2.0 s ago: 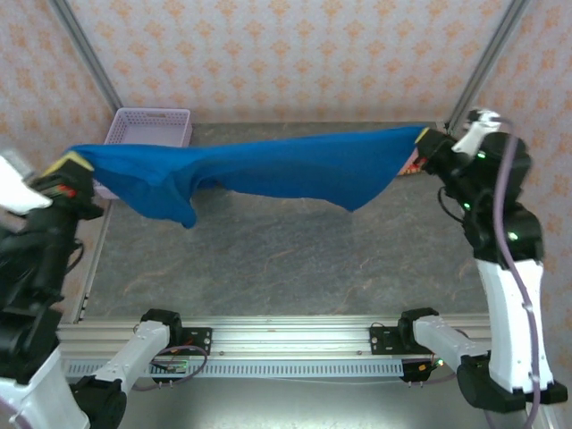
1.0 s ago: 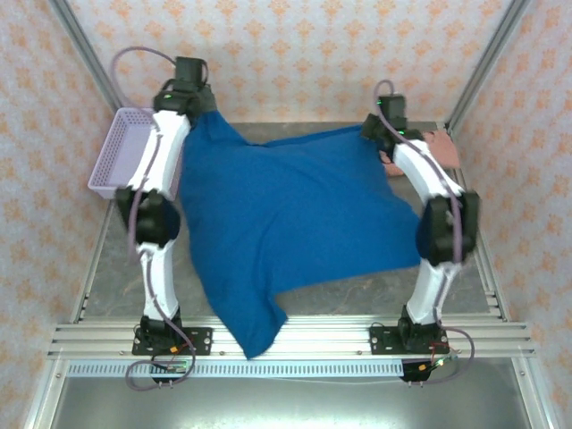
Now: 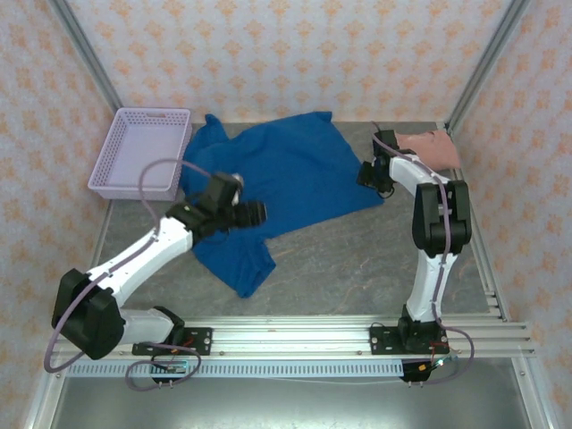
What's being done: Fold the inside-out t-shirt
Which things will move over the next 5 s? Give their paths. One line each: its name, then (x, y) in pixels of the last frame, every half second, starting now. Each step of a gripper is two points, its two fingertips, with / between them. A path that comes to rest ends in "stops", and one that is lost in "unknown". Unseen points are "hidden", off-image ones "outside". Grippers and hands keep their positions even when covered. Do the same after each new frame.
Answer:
blue t-shirt: (271, 189) (273, 191) (279, 200) stops
robot's left gripper: (237, 215)/(260, 211) (230, 279)/(253, 276) (215, 287)/(237, 280) (227, 284)/(239, 280) (226, 288)/(236, 284) (216, 288)/(225, 285) (216, 295)/(231, 290) (228, 309)/(242, 306) (238, 302)/(239, 301) (225, 294)/(225, 294) (222, 295)/(222, 295)
robot's right gripper: (362, 181)/(372, 185) (372, 202)/(381, 205) (384, 223)/(396, 227) (274, 267)/(287, 265) (268, 274)/(272, 273) (279, 279)/(280, 279) (280, 280)/(287, 279) (283, 279)/(290, 279) (289, 270)/(299, 269) (389, 229)/(402, 238) (394, 242)/(406, 251)

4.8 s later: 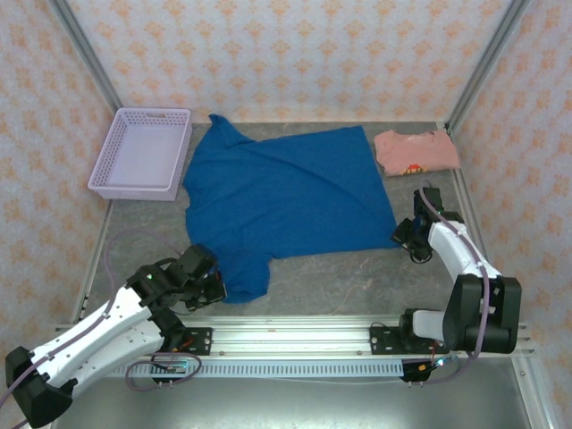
robot's left gripper: (222, 294)/(222, 294) (222, 295)/(222, 295) (218, 284)/(218, 284) (200, 276)/(200, 276) (192, 275)/(192, 275) (199, 249)/(199, 249) (197, 222)/(197, 222) (200, 201)/(200, 201) (205, 195)/(205, 195) (205, 195)/(205, 195) (198, 191)/(198, 191)
robot's right gripper: (398, 240)/(412, 250) (392, 241)/(402, 250) (399, 245)/(399, 245) (400, 250)/(400, 250) (399, 251)/(399, 251) (395, 228)/(395, 228) (387, 212)/(387, 212) (385, 212)/(385, 212) (383, 209)/(384, 209) (383, 204)/(383, 204) (385, 203)/(385, 203)

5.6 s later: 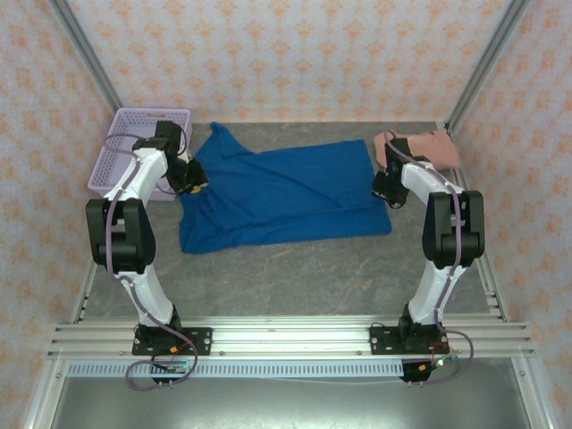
blue t-shirt: (276, 192) (276, 192) (276, 192) (276, 192) (276, 192) (277, 191) (277, 191) (277, 192) (280, 200) (287, 220) (288, 224)
robot's left gripper: (201, 187)/(204, 185) (187, 196)/(200, 188) (183, 240)/(195, 231) (182, 244)/(194, 235) (181, 244)/(194, 235) (179, 242)/(193, 233) (201, 235)/(215, 227) (202, 236)/(216, 228) (196, 248)/(209, 240) (194, 265)/(208, 257) (211, 240)/(227, 232)
robot's right gripper: (379, 196)/(385, 198) (331, 190)/(343, 190) (235, 233)/(245, 221) (227, 227)/(232, 221) (234, 211)/(234, 211) (256, 178)/(262, 178) (282, 197)/(293, 195) (361, 213)/(372, 217) (377, 228)/(387, 234) (380, 248)/(391, 254) (369, 221)/(381, 226)

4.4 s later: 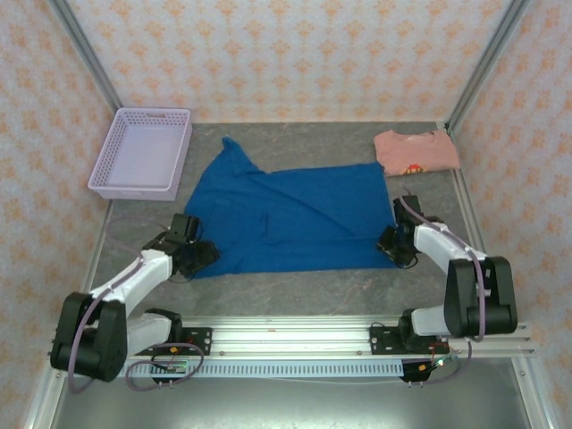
blue t-shirt: (287, 219) (288, 223) (289, 227) stops
robot's left gripper: (198, 263)/(212, 255) (208, 235)/(224, 227) (211, 252)/(227, 246) (204, 239)/(222, 231) (221, 176)/(239, 171) (229, 156)/(245, 153) (231, 150)/(246, 147) (234, 148)/(241, 146) (237, 143)/(237, 143) stops
robot's right gripper: (382, 249)/(391, 255) (370, 219)/(382, 225) (378, 231)/(389, 237) (379, 224)/(392, 230) (365, 200)/(378, 205) (359, 202)/(372, 207) (356, 203)/(369, 207) (354, 206)/(366, 211) (353, 203)/(366, 208) (386, 172)/(400, 179) (383, 179)/(394, 183)

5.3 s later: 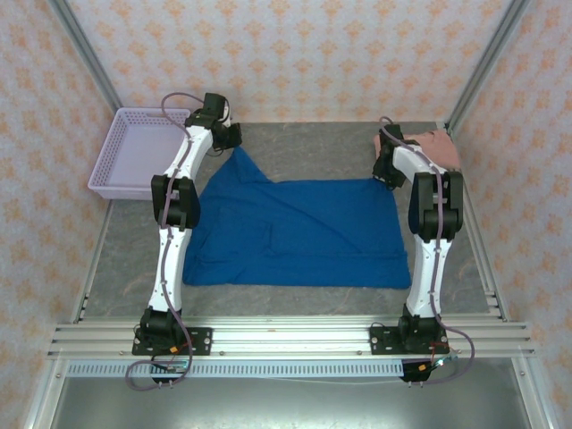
blue t-shirt: (290, 231) (290, 229) (290, 225) (291, 233) (294, 239) (294, 242) stops
robot's left gripper: (236, 142)/(236, 142) (234, 135)/(234, 135) (226, 127)/(226, 127) (215, 159)/(215, 159) (213, 194)/(213, 194) (214, 206)/(214, 206) (212, 209)/(212, 209) (211, 214)/(212, 214) (211, 220)/(211, 220) (211, 226)/(211, 226) (211, 230)/(211, 230)
robot's right gripper: (385, 180)/(390, 182) (387, 179)/(387, 179) (390, 173)/(390, 173) (392, 180)/(392, 180) (395, 186)/(395, 186) (397, 190)/(397, 190) (394, 206)/(395, 206) (396, 216)/(396, 216) (397, 218)/(397, 218) (396, 225)/(398, 225) (393, 217)/(404, 219)

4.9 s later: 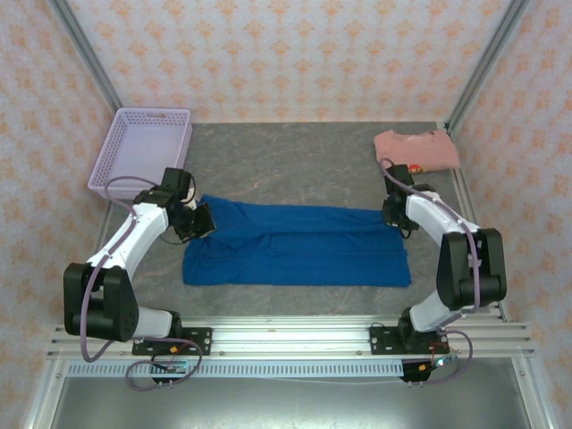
robot's left gripper: (211, 230)/(211, 230) (211, 230)/(211, 230) (211, 236)/(211, 236) (212, 236)/(212, 236) (210, 243)/(210, 243) (210, 242)/(210, 242) (210, 242)/(210, 242) (210, 242)/(210, 242) (210, 249)/(210, 249) (191, 250)/(206, 244) (211, 239)/(224, 233)
robot's right gripper: (395, 221)/(405, 223) (381, 222)/(391, 224) (385, 237)/(392, 238) (373, 227)/(382, 229) (320, 227)/(330, 227) (236, 254)/(247, 249) (237, 252)/(240, 250) (238, 248)/(238, 248) (249, 259)/(249, 258) (255, 266)/(262, 263) (239, 259)/(247, 256)

